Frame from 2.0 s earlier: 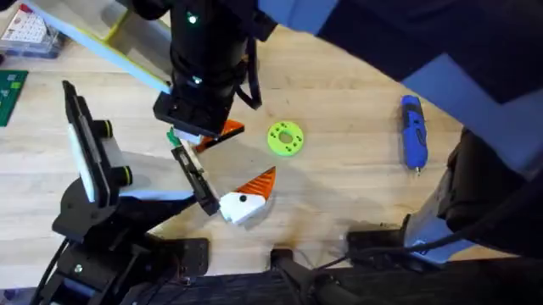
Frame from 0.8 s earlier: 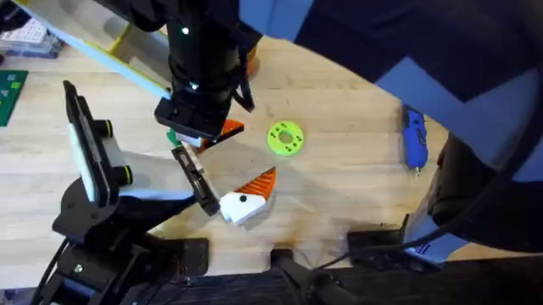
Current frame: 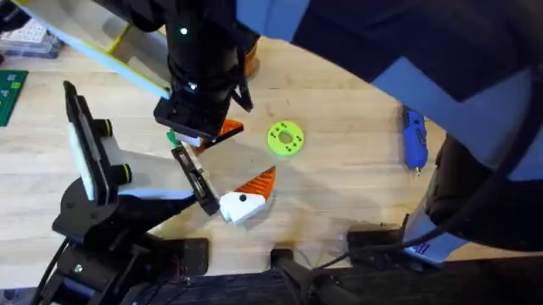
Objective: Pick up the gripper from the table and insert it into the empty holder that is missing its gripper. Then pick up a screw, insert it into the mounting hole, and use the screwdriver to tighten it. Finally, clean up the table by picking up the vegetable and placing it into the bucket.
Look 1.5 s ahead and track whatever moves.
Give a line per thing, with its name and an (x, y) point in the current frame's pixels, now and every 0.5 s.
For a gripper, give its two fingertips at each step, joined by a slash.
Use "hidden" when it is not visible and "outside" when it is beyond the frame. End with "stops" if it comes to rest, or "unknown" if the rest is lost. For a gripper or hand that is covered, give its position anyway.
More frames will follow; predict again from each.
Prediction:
right gripper: (199, 141)/(206, 123) (199, 146)/(209, 117) (198, 152)/(212, 110) (198, 155)/(214, 107)

